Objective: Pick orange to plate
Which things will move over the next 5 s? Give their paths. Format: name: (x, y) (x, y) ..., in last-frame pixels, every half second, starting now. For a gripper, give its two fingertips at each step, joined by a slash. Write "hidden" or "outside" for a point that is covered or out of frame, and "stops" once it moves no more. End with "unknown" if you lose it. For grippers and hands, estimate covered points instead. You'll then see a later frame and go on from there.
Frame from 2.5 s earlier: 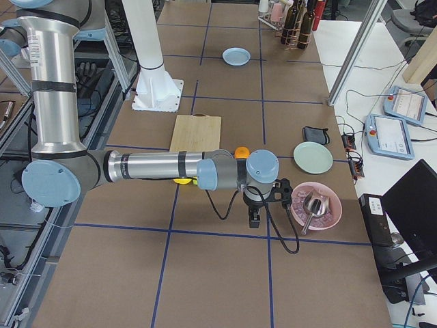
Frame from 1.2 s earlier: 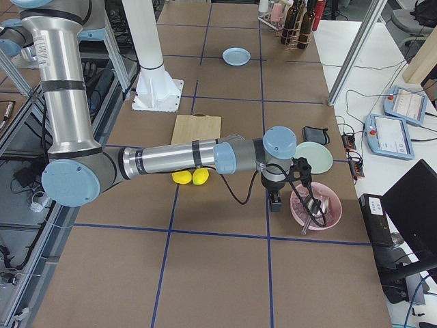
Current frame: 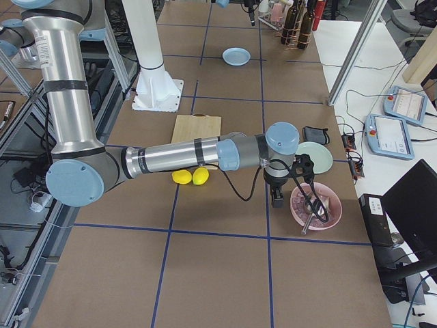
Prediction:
light blue plate: (236, 57) (236, 57) (236, 57) (236, 57) (236, 57) (236, 57) (236, 57) (238, 56) (247, 57) (245, 76) (243, 90)
robot's left gripper: (252, 19)/(252, 25) (244, 35)/(245, 41) (238, 42)/(239, 48) (236, 45)/(237, 51) (235, 46)/(236, 51) (235, 48)/(236, 51) (236, 50)/(236, 50) (235, 45)/(235, 45) (248, 47)/(248, 47) (245, 67)/(245, 67) (236, 83)/(236, 83)
robot's right gripper: (271, 180)/(275, 203) (272, 177)/(276, 200) (273, 175)/(276, 198) (273, 175)/(276, 197) (273, 173)/(276, 195) (272, 171)/(275, 194) (271, 169)/(274, 192) (271, 168)/(274, 191) (271, 163)/(273, 186) (267, 148)/(267, 169) (264, 143)/(264, 163)

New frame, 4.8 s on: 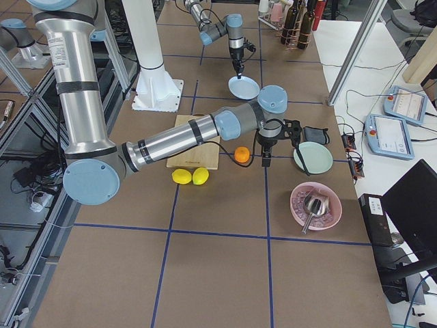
light blue plate: (244, 87) (242, 93) (240, 97) stops
orange fruit: (242, 154) (242, 154) (242, 154) (242, 154) (242, 154) (242, 154) (242, 154) (242, 154) (242, 154) (244, 149) (243, 132)
robot's left gripper: (239, 78)/(239, 78) (235, 85)/(235, 85) (240, 73)/(244, 77) (253, 52)/(255, 58) (257, 43)/(258, 50) (256, 43)/(258, 49) (256, 42)/(258, 49) (255, 41)/(257, 48) (255, 41)/(256, 48) (255, 40)/(256, 47) (258, 28)/(257, 35)
robot's right gripper: (265, 144)/(265, 164) (263, 141)/(262, 161) (260, 141)/(259, 160) (251, 139)/(250, 156) (243, 142)/(243, 156) (241, 144)/(242, 159) (239, 146)/(240, 160) (240, 147)/(241, 161) (241, 148)/(242, 162) (242, 147)/(243, 158) (246, 128)/(247, 139)

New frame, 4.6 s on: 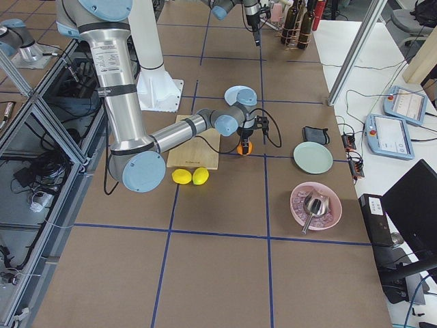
orange fruit: (244, 148) (242, 126) (241, 107) (242, 99) (244, 93) stops
robot's left gripper: (256, 38)/(257, 45) (259, 22)/(257, 30) (263, 8)/(262, 16) (261, 8)/(261, 16) (256, 4)/(255, 12) (254, 0)/(255, 8) outside/(254, 8) outside/(250, 2) outside stops
robot's right gripper: (243, 143)/(244, 154) (246, 121)/(247, 132) (238, 102)/(239, 112) (237, 93)/(238, 102) (244, 90)/(245, 98) (243, 90)/(243, 99) (242, 83)/(242, 93) (253, 87)/(255, 98) (266, 109)/(270, 123) (267, 137)/(273, 155) (258, 170)/(265, 191)

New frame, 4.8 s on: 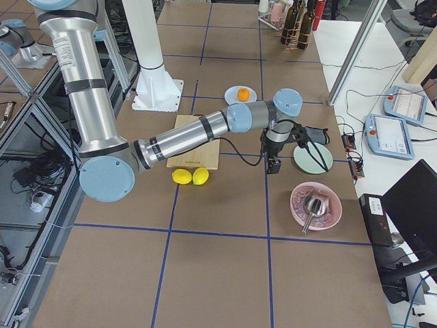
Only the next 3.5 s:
robot's right gripper: (263, 154)/(269, 174) (252, 186)/(257, 209) (241, 204)/(243, 229) (244, 210)/(245, 235) (246, 210)/(247, 235) stops

